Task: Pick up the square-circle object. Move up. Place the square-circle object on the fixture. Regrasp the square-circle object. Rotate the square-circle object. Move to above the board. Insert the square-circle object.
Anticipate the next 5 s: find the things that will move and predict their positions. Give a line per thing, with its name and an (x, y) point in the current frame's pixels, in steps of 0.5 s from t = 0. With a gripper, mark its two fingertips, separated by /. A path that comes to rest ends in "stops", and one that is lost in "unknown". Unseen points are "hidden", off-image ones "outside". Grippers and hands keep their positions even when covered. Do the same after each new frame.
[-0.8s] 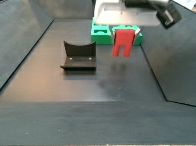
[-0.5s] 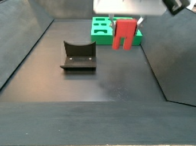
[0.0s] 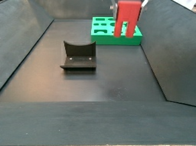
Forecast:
red two-pronged square-circle object: (127, 18) (130, 1) hidden hidden hidden hidden hidden (113, 0) (120, 4) (124, 7) (127, 9)
gripper: (120, 19)/(132, 19) (122, 0)/(136, 1) outside outside outside outside outside outside (116, 3)/(123, 3) (122, 6)/(129, 6) (123, 9)/(129, 9)

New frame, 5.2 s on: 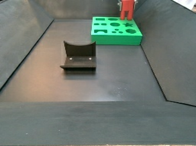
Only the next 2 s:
red two-pronged square-circle object: (127, 9) (127, 10) (127, 12) (127, 14) (126, 16)
gripper: (123, 10)/(130, 9) (123, 10)/(130, 10) (123, 12)/(129, 12) (123, 12)/(129, 12) (122, 17)/(129, 17)

